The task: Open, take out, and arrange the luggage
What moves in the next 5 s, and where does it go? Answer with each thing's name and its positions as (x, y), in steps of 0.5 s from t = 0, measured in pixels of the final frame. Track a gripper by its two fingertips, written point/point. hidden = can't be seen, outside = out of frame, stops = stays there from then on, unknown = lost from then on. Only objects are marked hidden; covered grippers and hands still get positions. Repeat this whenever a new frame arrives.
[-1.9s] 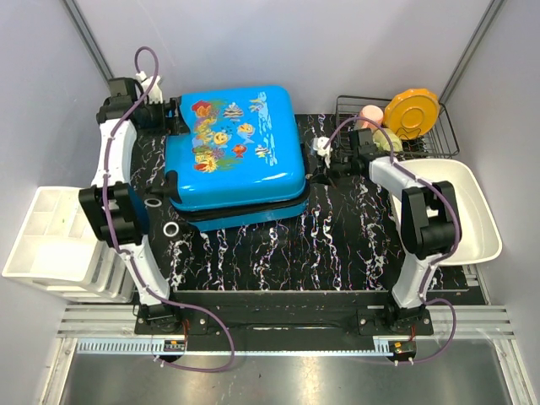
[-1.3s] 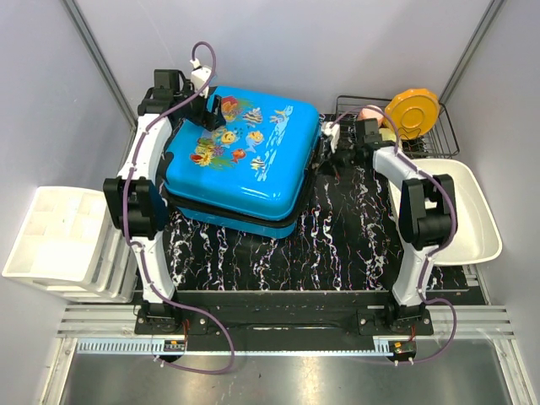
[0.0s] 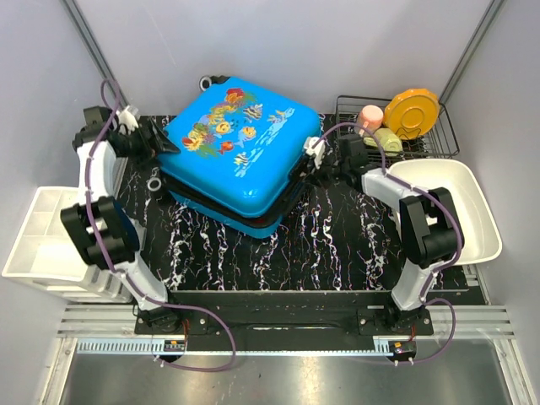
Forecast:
blue fish-print suitcase: (240, 157) (238, 158) (237, 157) (237, 157) (237, 157) (237, 157) (233, 158) (232, 165) stops
left gripper: (171, 154)/(180, 150) (205, 193)/(224, 182) (259, 234)/(271, 224) (286, 231)/(292, 221) (295, 227)/(302, 214) (297, 216)/(304, 206) (279, 223)/(284, 203) (278, 233)/(283, 222) (280, 230)/(285, 217) (271, 239)/(278, 222) (246, 193)/(256, 177)
right gripper: (302, 176)/(307, 181) (285, 196)/(293, 202) (300, 182)/(305, 188) (300, 181)/(305, 187) (300, 181)/(305, 187) (301, 181)/(306, 187) (306, 194)/(313, 199) (321, 190)/(327, 195) (317, 172)/(323, 178) (313, 159)/(318, 167) (314, 156)/(324, 165)

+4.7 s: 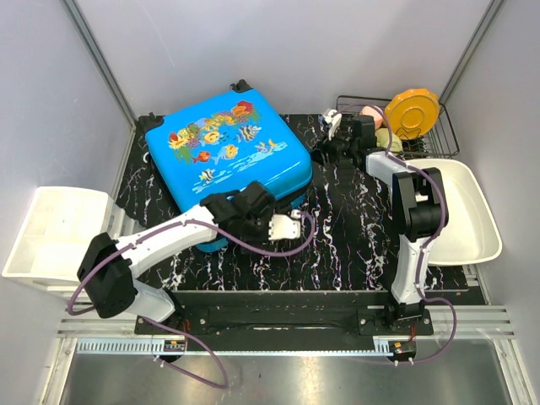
blue fish-print suitcase: (228, 165) (228, 165) (228, 165) (227, 164) (231, 157) (244, 149) (257, 150) (262, 150) (264, 149) (266, 146) (266, 142)
left gripper: (267, 241)/(273, 226) (229, 152)/(240, 134) (185, 113)/(186, 86) (161, 121)/(161, 103) (156, 142)/(163, 130) (169, 165)/(180, 147) (174, 175)/(186, 161) (181, 185)/(195, 176) (194, 182)/(202, 162) (195, 160)/(199, 134) (186, 145)/(193, 125)
right gripper: (310, 154)/(317, 161) (317, 157)/(330, 167) (298, 193)/(317, 199) (290, 198)/(305, 209) (302, 162)/(312, 179) (318, 116)/(325, 137) (320, 138)/(335, 153) (323, 155)/(342, 168) (330, 184)/(350, 198) (309, 191)/(324, 202) (272, 173)/(284, 173)

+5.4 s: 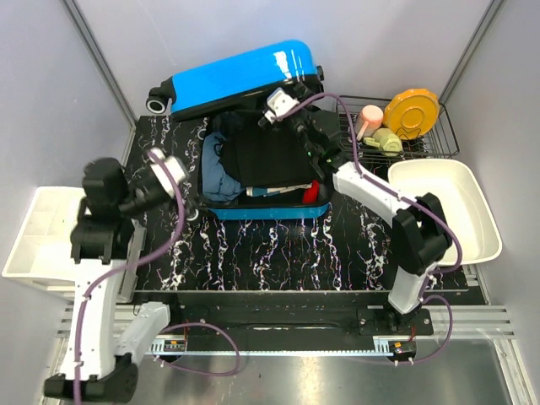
blue fish-print suitcase: (256, 132) (256, 122) (256, 115) stops
black folded garment: (270, 153) (270, 153) (270, 155) (271, 165) stops
white plastic tub: (445, 211) (445, 211) (445, 211) (445, 211) (445, 211) (445, 211) (445, 211) (427, 210) (410, 209) stops
left gripper: (189, 214)/(197, 202) (233, 218)/(242, 208) (240, 221)/(246, 213) (240, 234)/(246, 225) (236, 228)/(245, 218) (224, 215)/(237, 204) (215, 206)/(229, 193) (217, 199)/(232, 188) (221, 193)/(239, 184) (221, 190)/(239, 182) (216, 191)/(234, 183)
right gripper: (260, 123)/(291, 91) (263, 91)/(303, 60) (267, 73)/(311, 40) (280, 58)/(322, 29) (310, 84)/(333, 81) (349, 153)/(359, 175) (370, 191)/(380, 215) (363, 184)/(372, 202) (338, 167)/(351, 177) (313, 156)/(330, 162) (292, 159)/(308, 161)

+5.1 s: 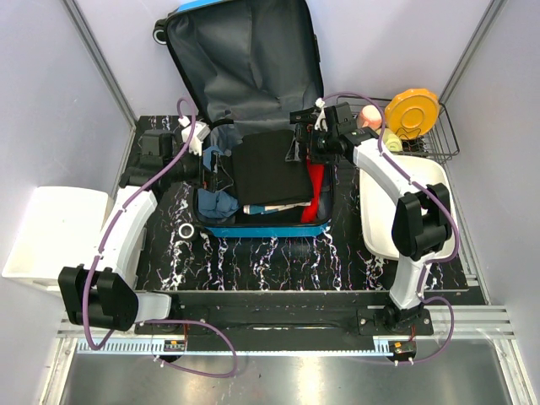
black folded garment: (271, 168) (271, 168) (269, 167) (267, 165) (266, 165) (267, 165) (267, 165) (270, 164) (283, 164) stops
left gripper: (214, 192)/(233, 183) (215, 192)/(234, 183) (253, 219)/(264, 204) (281, 209)/(289, 196) (286, 200)/(294, 188) (284, 193)/(293, 180) (283, 187)/(292, 174) (277, 191)/(288, 180) (236, 198)/(253, 189) (237, 194)/(256, 186) (240, 190)/(259, 181)
right gripper: (286, 159)/(302, 161) (288, 161)/(302, 162) (285, 156)/(298, 157) (282, 155)/(296, 157) (277, 157)/(299, 168) (281, 156)/(301, 172) (287, 156)/(303, 177) (285, 167)/(296, 168) (306, 168)/(313, 170) stops

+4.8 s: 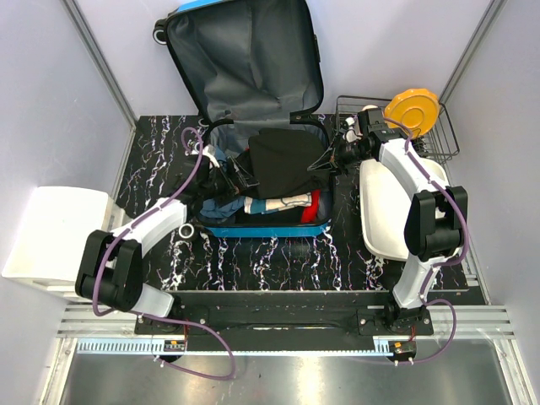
black folded garment: (283, 164) (285, 164) (286, 164) (286, 164) (287, 164) (287, 163) (298, 150) (342, 143) (405, 170) (446, 175) (445, 191)
left gripper: (240, 192)/(258, 184) (241, 188)/(260, 177) (244, 189)/(262, 179) (247, 189)/(264, 181) (251, 191)/(265, 185) (254, 189)/(262, 185) (264, 175)/(274, 168) (305, 170)/(319, 160) (369, 195)/(386, 186) (415, 208)/(436, 198) (413, 219)/(432, 212)
right gripper: (307, 168)/(314, 170) (307, 168)/(314, 170) (307, 168)/(314, 170) (307, 168)/(314, 170) (307, 168)/(314, 170) (307, 167)/(314, 169) (318, 155)/(325, 157) (360, 155)/(367, 158) (418, 181)/(425, 184) (462, 184)/(469, 187) (462, 194)/(468, 197)

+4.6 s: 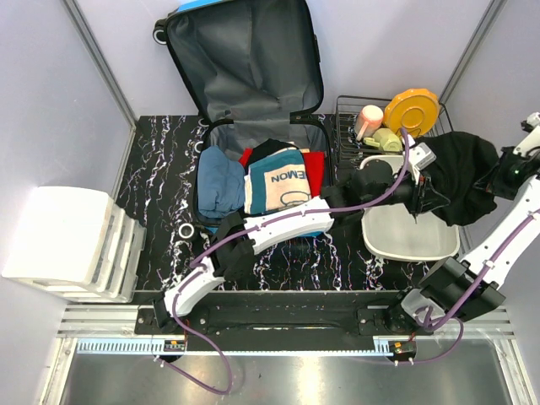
black folded garment: (456, 176) (441, 196) (419, 208) (406, 204) (403, 202) (402, 202) (402, 203) (399, 205) (396, 212) stops
left gripper: (427, 211)/(450, 202) (409, 222)/(426, 216) (387, 233)/(402, 228) (386, 227)/(407, 220) (360, 203)/(383, 191) (303, 187)/(327, 172) (268, 191)/(290, 175) (263, 186)/(282, 173) (261, 185)/(280, 172) (253, 181)/(270, 169) (244, 183)/(260, 171)
right gripper: (473, 185)/(480, 188) (457, 197)/(464, 200) (434, 204)/(441, 206) (422, 203)/(431, 205) (416, 193)/(429, 194) (407, 185)/(422, 185) (378, 205)/(394, 200) (381, 213)/(393, 207) (384, 223)/(395, 228) (381, 211)/(400, 222) (353, 174)/(374, 181)

